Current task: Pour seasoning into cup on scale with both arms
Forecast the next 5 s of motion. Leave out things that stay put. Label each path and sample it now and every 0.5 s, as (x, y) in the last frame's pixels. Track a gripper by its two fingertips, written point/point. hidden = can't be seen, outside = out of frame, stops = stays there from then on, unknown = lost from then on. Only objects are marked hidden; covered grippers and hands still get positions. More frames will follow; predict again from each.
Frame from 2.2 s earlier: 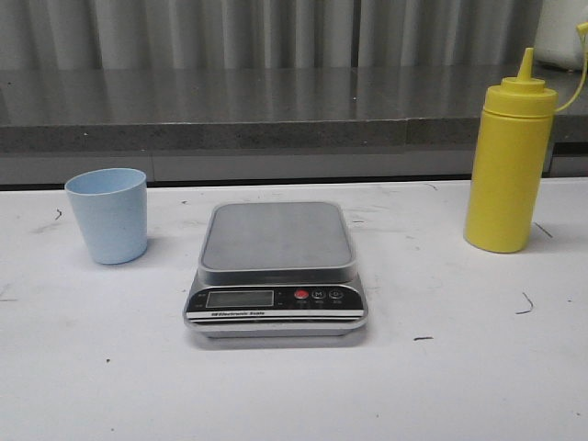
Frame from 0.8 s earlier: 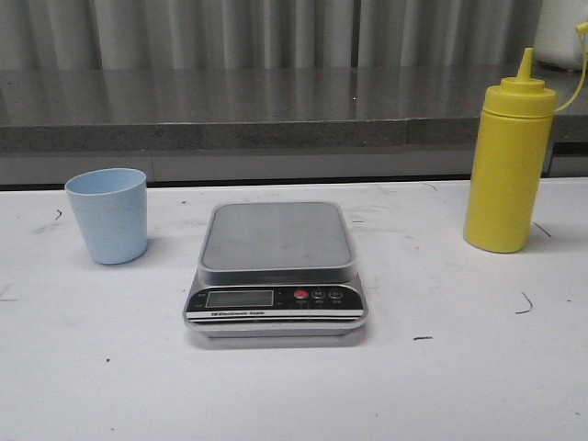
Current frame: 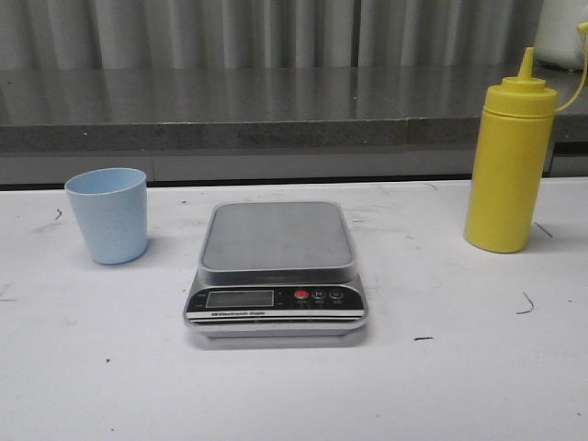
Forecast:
light blue cup: (108, 216) (108, 216) (108, 216) (108, 216) (108, 216) (108, 216) (108, 216) (107, 212) (135, 164) (210, 115) (271, 119)
robot's left gripper: outside outside outside outside outside (14, 135)/(65, 135) (50, 199)/(89, 199) (72, 200)/(77, 200) (92, 160)/(95, 160) (178, 81)/(180, 81) (250, 94)/(253, 94)

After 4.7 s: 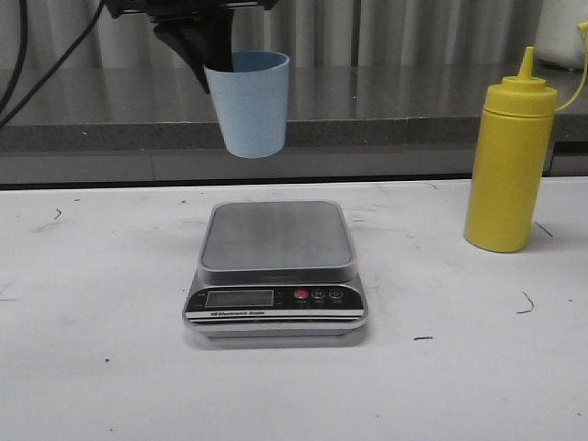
light blue cup: (249, 104) (286, 129) (280, 160) (276, 178) (272, 183) stops
robot's left gripper: (216, 84)/(218, 84) (253, 110)/(256, 110) (246, 149)/(248, 149) (243, 154)/(245, 154) (223, 164)/(263, 168) (229, 45)/(276, 46) outside outside outside stops

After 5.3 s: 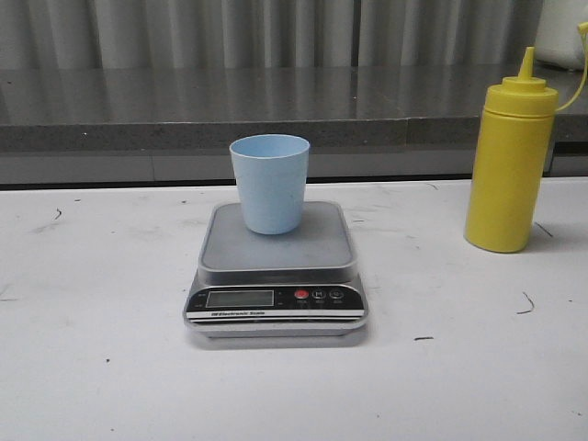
yellow squeeze bottle: (510, 162) (510, 162) (510, 162) (510, 162) (508, 153) (502, 129) (497, 105) (473, 94) (437, 92) (401, 89) (401, 82)
robot's right gripper: outside (562, 188)/outside (506, 187)/(575, 187) (482, 188)/(546, 188) (464, 178)/(521, 180) (457, 180)/(502, 179) (468, 152)/(509, 127) (446, 124)/(467, 81) (427, 107)/(427, 61) (426, 115)/(409, 72) (428, 105)/(408, 63)

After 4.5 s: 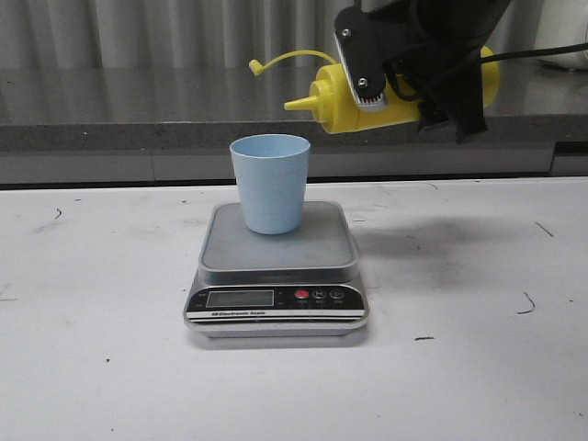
yellow squeeze bottle: (401, 89) (401, 82) (402, 75) (417, 74) (464, 86) (516, 100) (509, 130) (497, 152) (494, 161) (502, 164) (503, 164)
robot's right gripper: (426, 115)/(409, 72) (428, 105)/(408, 63) (416, 107)/(415, 61) (417, 112)/(440, 72) (473, 92)/(518, 74) (475, 141)/(524, 133) (460, 163)/(506, 158) (453, 179)/(496, 174) (449, 187)/(493, 181) (450, 198)/(506, 190) (520, 239)/outside

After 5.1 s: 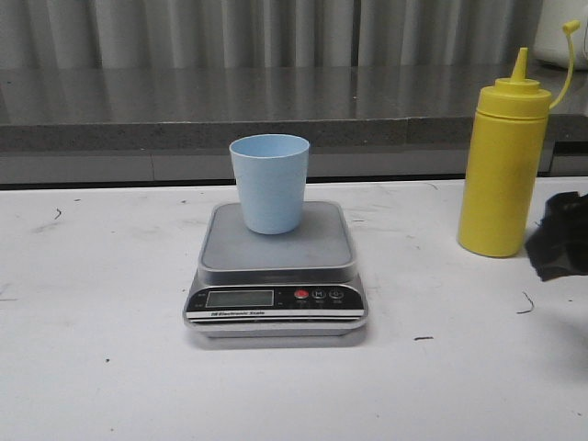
robot's right gripper: (548, 253)/outside outside outside stops

